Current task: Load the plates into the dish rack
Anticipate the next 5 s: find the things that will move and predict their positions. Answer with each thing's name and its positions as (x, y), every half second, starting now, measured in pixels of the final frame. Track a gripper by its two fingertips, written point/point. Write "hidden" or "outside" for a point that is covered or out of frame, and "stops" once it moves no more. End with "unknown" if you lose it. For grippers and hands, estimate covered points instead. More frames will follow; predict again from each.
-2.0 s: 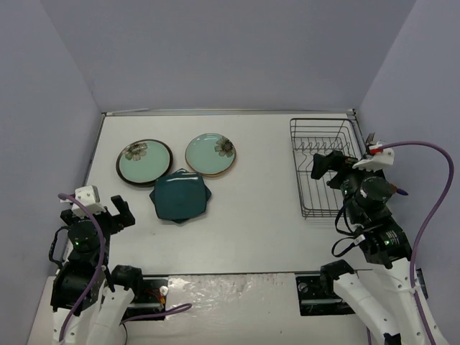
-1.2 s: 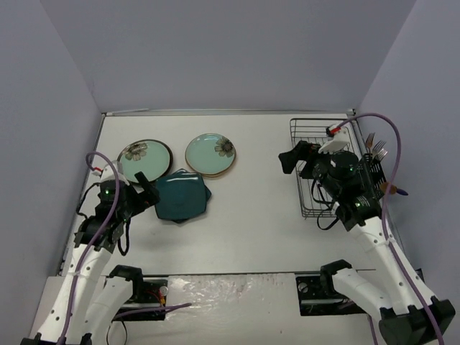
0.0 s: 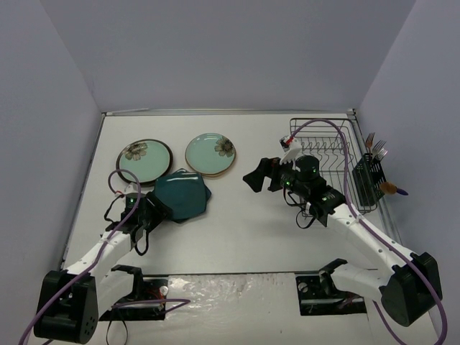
dark teal square plate: (180, 197) (180, 196) (179, 195) (176, 193) (177, 187) (178, 178) (180, 174) (180, 172) (181, 170) (202, 165) (270, 133)
robot's left gripper: (160, 218)/(169, 210) (163, 214)/(166, 210) (162, 211)/(164, 209) (158, 205)/(159, 204) (158, 201)/(159, 200) (159, 194)/(159, 193) (160, 191)/(160, 190) (160, 189)/(161, 189) (160, 189)/(160, 188) (153, 194)/(162, 181) (121, 185)/(147, 175)
robot's right gripper: (244, 177)/(264, 172) (244, 180)/(264, 175) (242, 182)/(262, 176) (234, 184)/(253, 179) (219, 184)/(235, 182) (206, 177)/(219, 176) (195, 175)/(204, 176) (192, 172)/(197, 174) (194, 172)/(195, 173) (212, 169)/(213, 169) (280, 131)/(284, 130)

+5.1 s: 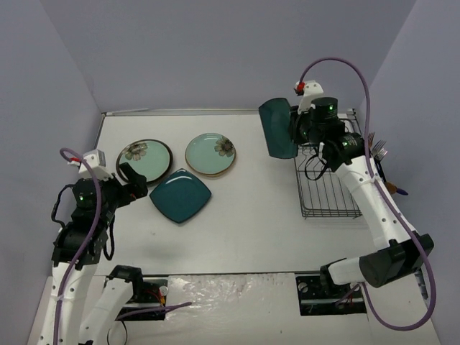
dark teal square plate: (279, 129) (333, 127) (345, 134) (352, 139) (347, 143) (346, 144) (346, 144) (347, 145) stops
robot's left gripper: (117, 186)/(145, 176) (116, 195)/(145, 191) (114, 197)/(144, 193) (110, 198)/(141, 194) (110, 198)/(141, 194) (110, 198)/(141, 194) (111, 198)/(141, 194) (111, 198)/(141, 194) (110, 198)/(141, 194) (112, 199)/(143, 194) (142, 209)/(165, 198)
robot's right gripper: (291, 129)/(294, 128) (343, 126)/(347, 125) (356, 134)/(360, 133) (360, 135)/(364, 135) (352, 142)/(356, 141) (352, 141)/(355, 140) (351, 141)/(355, 141) (351, 140)/(357, 140) (350, 139)/(364, 138) (345, 122)/(375, 122) (263, 144)/(284, 141)

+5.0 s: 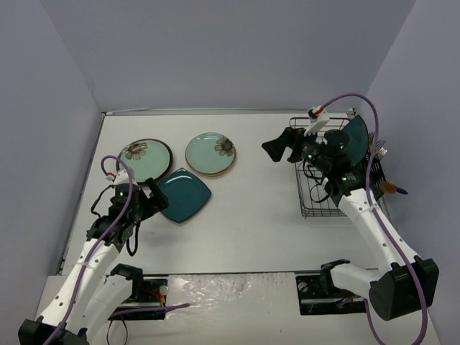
dark teal square plate: (180, 196) (180, 196) (181, 195) (184, 194) (186, 200) (191, 203) (197, 199) (201, 196) (203, 195) (218, 182) (277, 141)
robot's left gripper: (142, 209)/(165, 198) (154, 221)/(169, 206) (161, 209)/(169, 197) (165, 204)/(166, 202) (165, 206)/(166, 205) (169, 208)/(170, 207) (174, 203)/(174, 202) (176, 200)/(176, 199) (176, 200)/(177, 200) (171, 198)/(178, 192) (134, 183)/(158, 175)
robot's right gripper: (263, 145)/(284, 141) (248, 167)/(263, 159) (247, 171)/(261, 162) (245, 174)/(259, 165) (231, 185)/(244, 177) (219, 202)/(232, 198) (213, 203)/(224, 198) (210, 200)/(215, 197) (214, 196)/(214, 196) (226, 180)/(228, 179) (286, 139)/(290, 138)

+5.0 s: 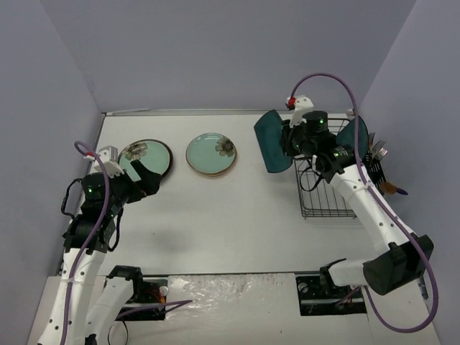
dark teal square plate: (274, 141) (324, 138) (342, 137) (347, 134) (349, 133) (340, 143) stops
robot's left gripper: (136, 183)/(160, 176) (123, 199)/(150, 192) (120, 199)/(148, 193) (120, 199)/(148, 193) (120, 199)/(148, 194) (120, 199)/(148, 194) (120, 199)/(148, 194) (120, 199)/(148, 194) (120, 199)/(148, 194) (120, 200)/(148, 194) (129, 200)/(155, 191)
robot's right gripper: (281, 142)/(285, 141) (340, 129)/(344, 128) (346, 135)/(350, 135) (345, 133)/(349, 133) (356, 126)/(360, 126) (344, 141)/(348, 141) (344, 142)/(347, 142) (344, 142)/(348, 142) (342, 141)/(351, 141) (339, 128)/(364, 130) (296, 119)/(321, 122)

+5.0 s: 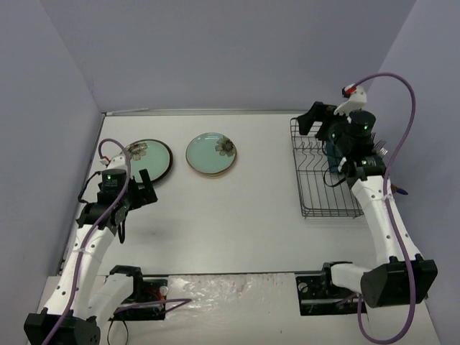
light green round flower plate: (211, 153) (211, 153) (211, 153) (211, 153) (210, 156) (208, 160) (205, 166) (202, 169) stops
robot's left gripper: (127, 200)/(154, 192) (163, 183)/(182, 171) (183, 168)/(196, 159) (191, 168)/(195, 165) (191, 166)/(192, 165) (188, 173)/(189, 172) (185, 176)/(187, 175) (180, 177)/(182, 176) (179, 182)/(181, 180) (177, 185)/(183, 179) (183, 180)/(189, 174)
robot's right gripper: (300, 117)/(326, 120) (260, 155)/(279, 154) (257, 165)/(275, 163) (255, 167)/(273, 164) (254, 168)/(272, 164) (253, 169)/(271, 165) (253, 170)/(270, 166) (253, 171)/(270, 166) stops

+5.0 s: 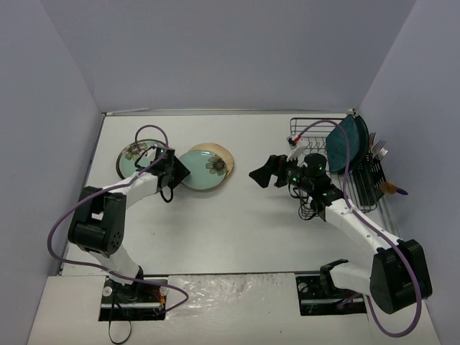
light green round flower plate: (201, 170) (204, 164) (196, 168) (200, 169) (203, 167) (207, 169) (259, 146) (318, 135) (333, 140) (333, 144) (333, 148)
robot's left gripper: (182, 180)/(188, 173) (188, 170)/(189, 168) (179, 172)/(180, 171) (179, 172)/(180, 171) (182, 171)/(183, 170) (182, 169)/(184, 168) (147, 167)/(171, 158) (124, 185)/(153, 181) (121, 189)/(150, 185) stops
robot's right gripper: (250, 173)/(268, 169) (249, 175)/(267, 171) (243, 176)/(259, 172) (225, 165)/(239, 162) (214, 171)/(222, 168) (221, 167)/(222, 167) (258, 152)/(261, 152) (332, 137)/(336, 136) (345, 136)/(349, 135) (337, 146)/(341, 146) (330, 141)/(351, 143)

